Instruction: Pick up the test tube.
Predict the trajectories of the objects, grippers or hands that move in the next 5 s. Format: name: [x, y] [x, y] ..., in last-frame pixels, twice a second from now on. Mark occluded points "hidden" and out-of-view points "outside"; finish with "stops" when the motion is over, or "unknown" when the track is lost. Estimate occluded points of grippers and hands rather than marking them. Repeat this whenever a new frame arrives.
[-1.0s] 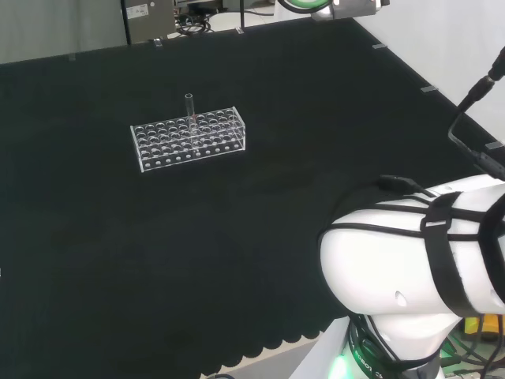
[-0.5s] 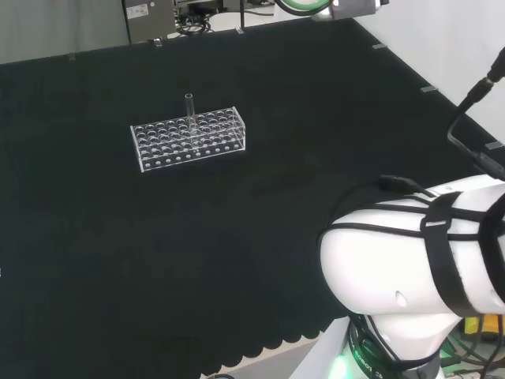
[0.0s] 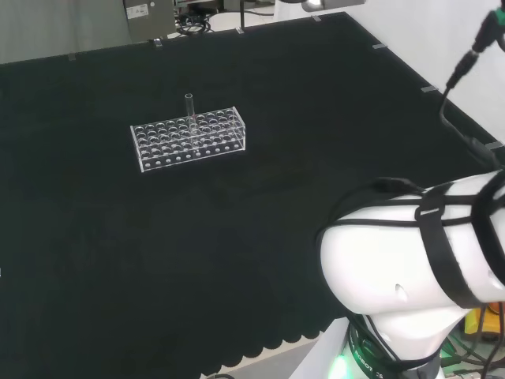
robot's hand: outside outside outside [206, 26] [197, 51] [191, 77] [188, 92] [189, 100] [191, 103] [192, 105] [187, 107]

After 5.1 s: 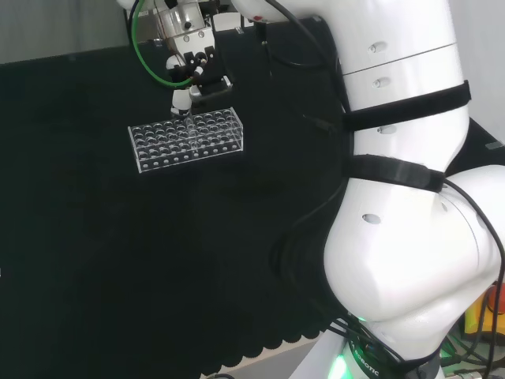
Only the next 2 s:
clear glass test tube: [190, 125] [190, 126] [190, 118] [190, 106] [191, 91]
robot's hand: [187, 108] [182, 111] [189, 101] [193, 92] [194, 69]

